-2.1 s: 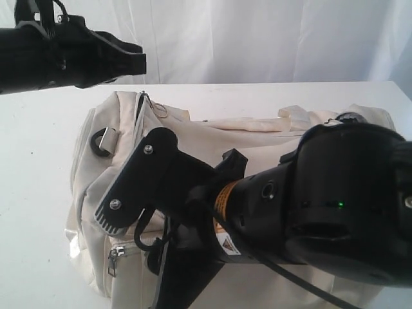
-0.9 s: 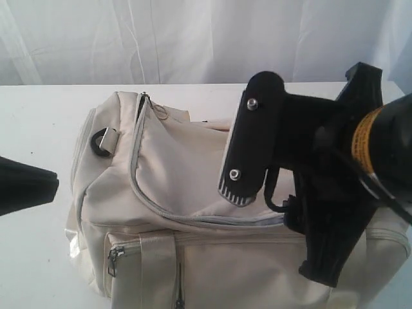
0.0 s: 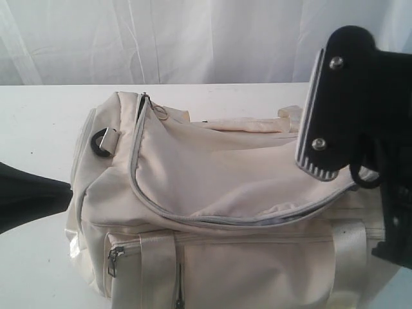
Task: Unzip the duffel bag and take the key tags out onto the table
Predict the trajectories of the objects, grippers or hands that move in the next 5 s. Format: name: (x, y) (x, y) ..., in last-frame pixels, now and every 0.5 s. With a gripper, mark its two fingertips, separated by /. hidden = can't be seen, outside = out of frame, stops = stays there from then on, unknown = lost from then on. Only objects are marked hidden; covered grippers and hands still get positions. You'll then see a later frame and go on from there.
cream duffel bag: (238, 203) (238, 203) (238, 203) (238, 203) (238, 203) (238, 196) (238, 188) (238, 184) (238, 189) (238, 196) (238, 196)
robot's right gripper: (348, 158)/(348, 156) (377, 178)/(376, 174) (378, 211)/(364, 177) (359, 189)/(348, 157) (349, 183)/(345, 172) (278, 95)/(279, 92) (301, 43)/(303, 41) (319, 78)/(361, 51) (257, 101)/(289, 91) (178, 104)/(185, 101) (188, 128)/(216, 110)

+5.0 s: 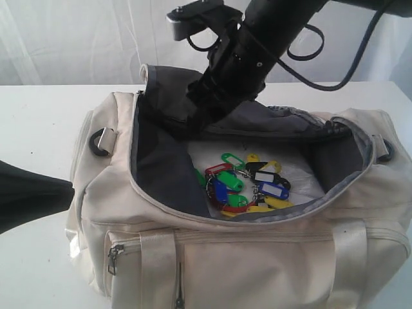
ring of colourful key tags: (245, 186) (245, 186) (254, 189) (237, 170) (259, 129) (325, 82) hidden hidden hidden (253, 143) (103, 213)
robot's left gripper: (67, 192)/(68, 195) (67, 192)/(68, 195) (67, 192)/(68, 195) (67, 192)/(68, 195) (67, 192)/(68, 195) (67, 192)/(68, 195) (67, 192)/(68, 195) (67, 192)/(68, 195) outside outside outside
robot's right gripper: (188, 128)/(216, 110) (200, 190)/(234, 175) (216, 210)/(238, 199) (217, 159)/(239, 147) (235, 77)/(262, 62) outside outside outside outside (202, 30)/outside outside/(13, 110)

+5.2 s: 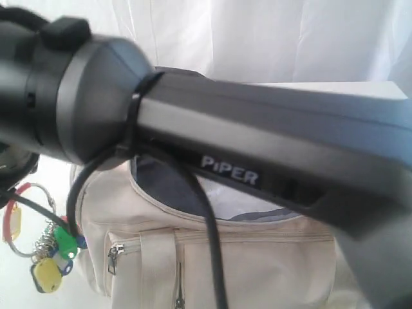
ring of colourful key tags: (42, 241) (56, 247) (65, 244) (60, 248) (51, 252) (46, 255) stops
robot's right gripper: outside/(19, 151) (61, 187)/(84, 161) (105, 211)/(124, 186) (94, 192)/(125, 158) (98, 79)/(125, 58) (240, 17)/(241, 17) outside (411, 167)/(411, 167) (411, 167)/(411, 167) (409, 166)/(409, 166) (406, 165)/(406, 165)

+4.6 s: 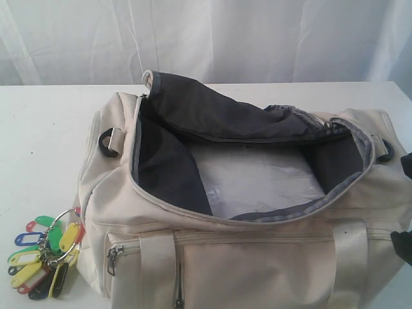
robot's right gripper: (408, 166)/(408, 166) (406, 165)/(406, 165) (405, 165)/(405, 165) (403, 164)/(403, 164) (402, 163)/(402, 163) (402, 163)/(402, 163) (401, 163)/(401, 163) (399, 163)/(399, 163) (399, 164)/(399, 164) (398, 164)/(398, 164) (403, 174)/(403, 174)

